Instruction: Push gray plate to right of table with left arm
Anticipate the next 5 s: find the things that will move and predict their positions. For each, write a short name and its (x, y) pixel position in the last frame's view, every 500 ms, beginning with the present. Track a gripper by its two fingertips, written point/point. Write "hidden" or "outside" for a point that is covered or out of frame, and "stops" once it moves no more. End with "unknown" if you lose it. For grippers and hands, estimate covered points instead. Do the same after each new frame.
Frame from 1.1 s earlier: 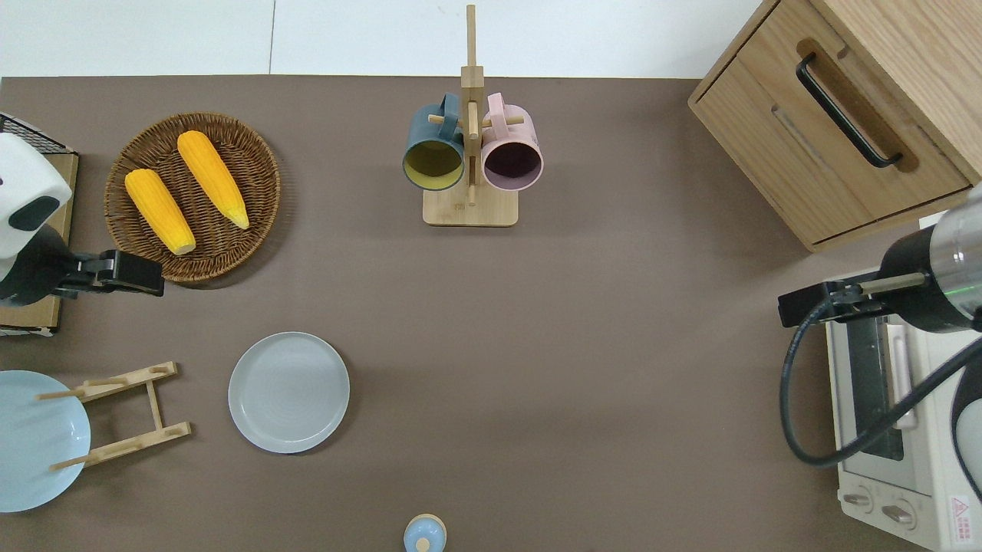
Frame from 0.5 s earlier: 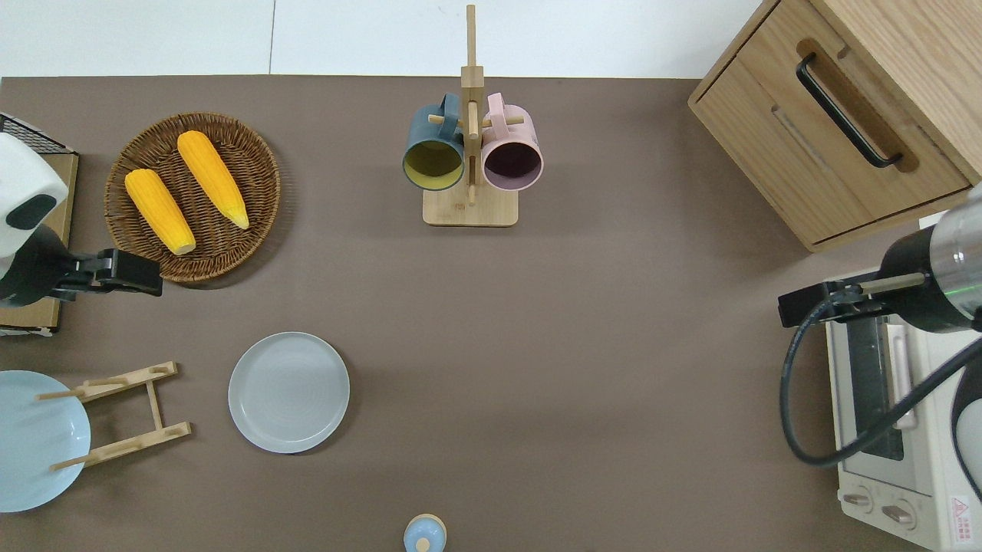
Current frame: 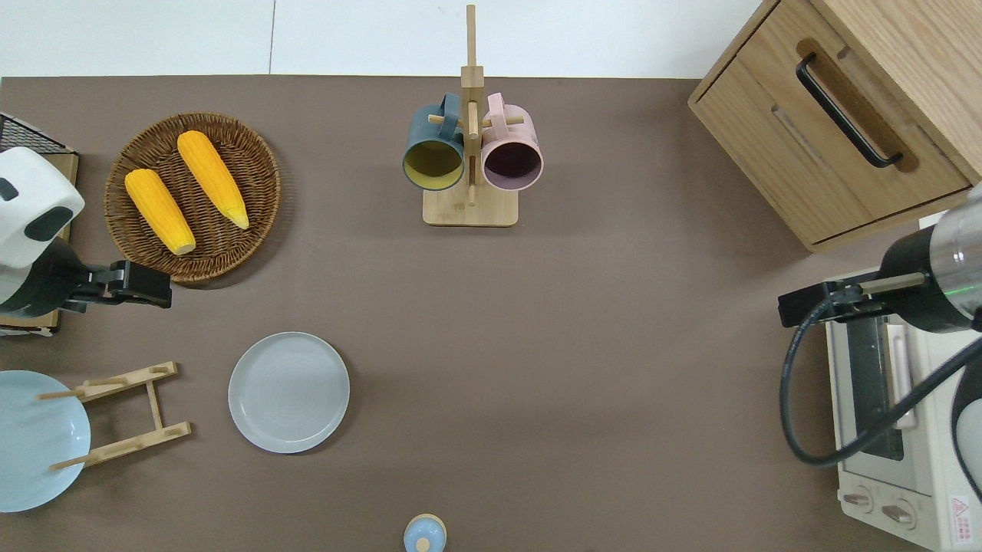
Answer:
gray plate: (289, 393) (289, 393) (289, 393) (289, 393) (289, 393) (289, 393) (289, 393) (289, 393) (290, 392) (321, 387) (392, 380)
robot's left gripper: (166, 299)/(86, 305) (182, 331)/(106, 336) (208, 378)/(139, 381) (234, 398)/(172, 400) (246, 403)/(187, 406) (257, 394)/(202, 397) (258, 389)/(216, 392) (241, 387)/(236, 387) (241, 387)/(238, 387) (284, 386)/(282, 386) (358, 383)/(356, 383)

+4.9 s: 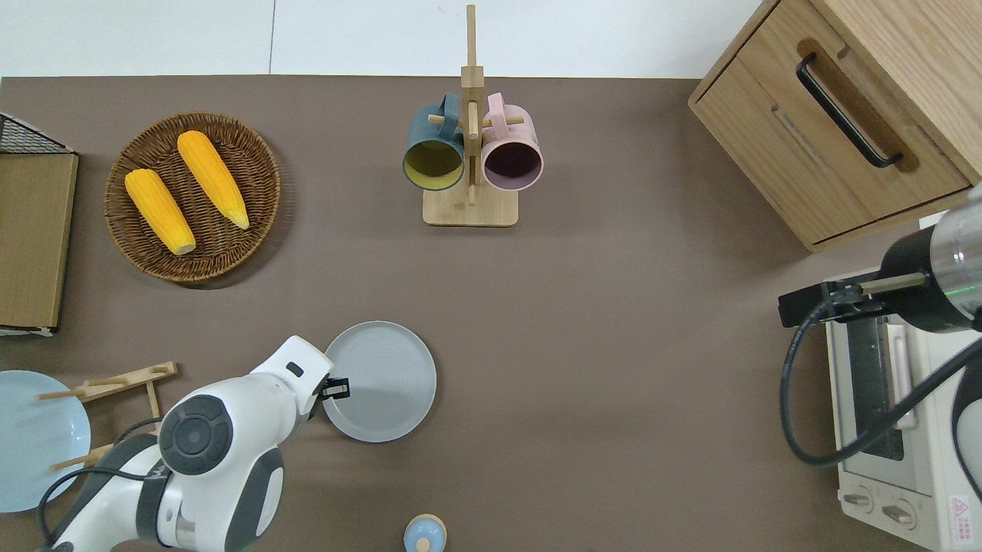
gray plate: (377, 382) (436, 374) (529, 368) (586, 368) (608, 368) (632, 377) stops
robot's left gripper: (337, 384)/(335, 385) (410, 380)/(407, 380) (471, 378)/(469, 379) (534, 381)/(532, 382) (572, 386)/(570, 387) (587, 389)/(578, 391) (601, 379)/(552, 392) (563, 372)/(507, 380) (471, 360)/(409, 362) (342, 354)/(274, 351) (241, 354)/(170, 347)

